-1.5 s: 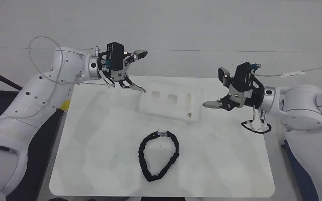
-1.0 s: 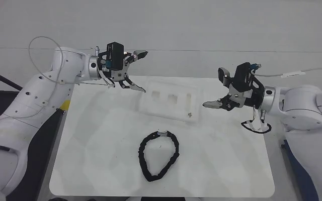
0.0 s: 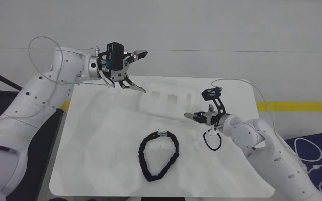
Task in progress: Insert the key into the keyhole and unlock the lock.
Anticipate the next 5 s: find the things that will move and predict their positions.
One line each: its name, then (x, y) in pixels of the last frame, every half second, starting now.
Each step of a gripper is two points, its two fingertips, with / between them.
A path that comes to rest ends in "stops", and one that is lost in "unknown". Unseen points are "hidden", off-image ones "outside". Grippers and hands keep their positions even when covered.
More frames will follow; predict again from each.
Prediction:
small metal key: hidden hidden (190, 115) hidden hidden hidden hidden hidden hidden (195, 102) (191, 101)
white foam tray: (171, 101) (171, 101) (171, 101) (171, 101) (171, 101) (170, 101) (169, 101) (172, 100) (175, 98) stops
robot's right gripper: (184, 115)/(207, 109) (182, 115)/(205, 111) (182, 117)/(205, 113) (177, 117)/(200, 115) (182, 114)/(193, 113) (184, 114)/(192, 113) (188, 115)/(189, 115) (192, 110)/(193, 110) (197, 107)/(197, 107) (199, 106)/(199, 106) (190, 102)/(190, 102)

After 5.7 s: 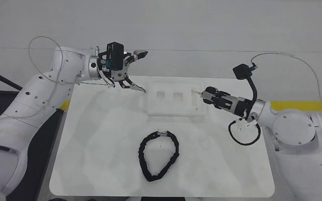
small metal key: (198, 92) (198, 92) (198, 92) (198, 92) (198, 92) (198, 92) (198, 92) (198, 92) (198, 92) (198, 92) (194, 100)
black chain lock: (158, 155) (158, 155) (158, 155) (158, 155) (158, 155) (158, 155) (158, 155) (159, 154) (159, 152) (159, 150) (160, 144)
robot's left gripper: (147, 51)/(145, 92) (149, 54)/(147, 95) (161, 100)/(155, 134) (160, 117)/(154, 148) (160, 117)/(154, 148) (162, 118)/(158, 149) (161, 121)/(159, 151) (162, 123)/(161, 146) (162, 132)/(162, 134) (164, 129)/(164, 130) (166, 121)/(166, 122)
robot's right gripper: (202, 93)/(202, 93) (202, 93)/(202, 93) (202, 93)/(202, 93) (202, 93)/(202, 93) (202, 93)/(202, 93) (202, 93)/(202, 93) (202, 93)/(202, 93) (202, 93)/(202, 93) (202, 93)/(202, 93) (202, 93)/(202, 93) (193, 109)/(193, 109)

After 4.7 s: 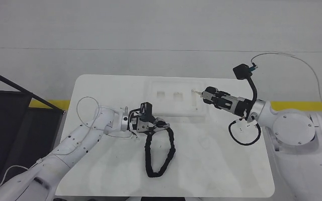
small metal key: (198, 92) (191, 106) (184, 119) (183, 119) (182, 128) (185, 126) (187, 124) stops
black chain lock: (159, 149) (161, 141) (162, 132) (163, 132) (167, 129) stops
robot's left gripper: (166, 125)/(166, 126) (166, 120)/(166, 121) (167, 121)/(167, 123) (169, 122)/(169, 123) (176, 118)/(176, 120) (178, 118)/(178, 119) (179, 120)/(179, 121) (180, 121)/(180, 122) (180, 122)/(180, 123) stops
robot's right gripper: (202, 93)/(202, 93) (190, 115)/(191, 115) (186, 118)/(186, 118) (186, 118)/(186, 118) (184, 127)/(184, 127) (188, 124)/(189, 123) (189, 123)/(190, 122) (189, 123)/(190, 123) (190, 122)/(191, 122) (188, 124)/(188, 123) (186, 123)/(186, 122)

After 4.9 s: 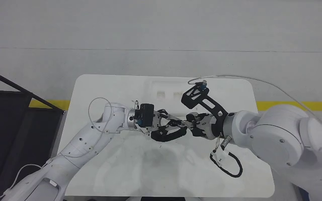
small metal key: (187, 124) (186, 121) (185, 118) (184, 114) (183, 114) (183, 115) (183, 119) (183, 125) (183, 128) (181, 131) (182, 131)
black chain lock: (168, 131) (167, 130) (167, 129) (167, 128) (166, 128) (166, 129) (166, 131) (166, 134) (166, 136) (167, 137) (169, 139)
robot's left gripper: (182, 122)/(182, 124) (182, 124)/(182, 125) (176, 118)/(175, 119) (174, 114)/(174, 115) (173, 119)/(173, 120) (174, 117)/(174, 119) (174, 121)/(174, 122) (174, 127)/(174, 128) (175, 129)/(175, 130) (176, 131)/(176, 133) (177, 132)/(177, 133)
robot's right gripper: (186, 123)/(186, 123) (184, 122)/(185, 121) (178, 130)/(200, 104) (183, 139)/(202, 106) (183, 149)/(194, 108) (181, 160)/(186, 116) (186, 152)/(191, 108) (186, 140)/(188, 111) (182, 137)/(183, 119) (181, 133)/(182, 126) (183, 128)/(183, 128)

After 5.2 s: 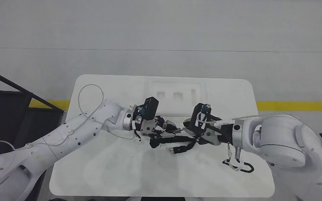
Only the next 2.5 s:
small metal key: (183, 131) (175, 145) (181, 153) (186, 162) (188, 165) (188, 165)
black chain lock: (171, 141) (168, 146) (168, 147) stops
robot's left gripper: (177, 132)/(177, 133) (171, 145)/(171, 146) (174, 136)/(170, 156) (167, 90)/(164, 123) (154, 62)/(154, 97) (153, 59)/(154, 95)
robot's right gripper: (183, 128)/(184, 127) (191, 137)/(207, 102) (194, 139)/(211, 102) (195, 129)/(209, 94) (200, 118)/(211, 84) (200, 115)/(210, 81)

